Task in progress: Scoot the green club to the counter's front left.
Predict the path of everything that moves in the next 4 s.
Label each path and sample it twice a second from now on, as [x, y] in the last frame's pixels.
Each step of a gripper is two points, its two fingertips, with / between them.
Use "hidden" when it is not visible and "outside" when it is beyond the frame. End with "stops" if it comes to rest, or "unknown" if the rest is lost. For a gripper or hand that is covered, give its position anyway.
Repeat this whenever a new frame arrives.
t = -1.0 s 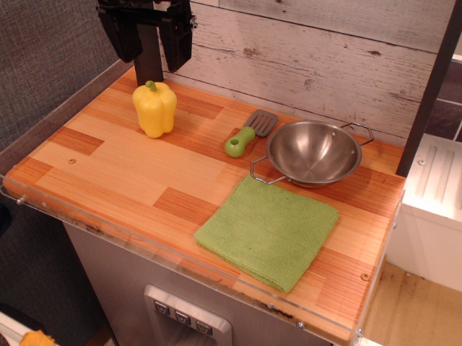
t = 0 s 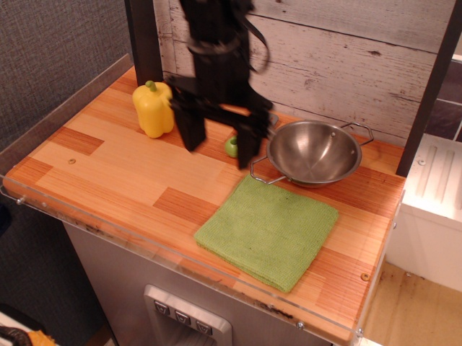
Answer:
green cloth: [268, 230] [268, 230] [268, 230] [259, 228] [227, 222] [178, 209] [143, 188] [131, 183] [128, 187]
black robot gripper: [192, 150]/[243, 167] [232, 191]/[284, 215] [243, 228]/[292, 255] [235, 226]/[283, 250] [203, 223]/[250, 243] [155, 211]/[200, 229] [121, 187]/[160, 207] [109, 163]/[146, 183] [102, 138]/[142, 159]

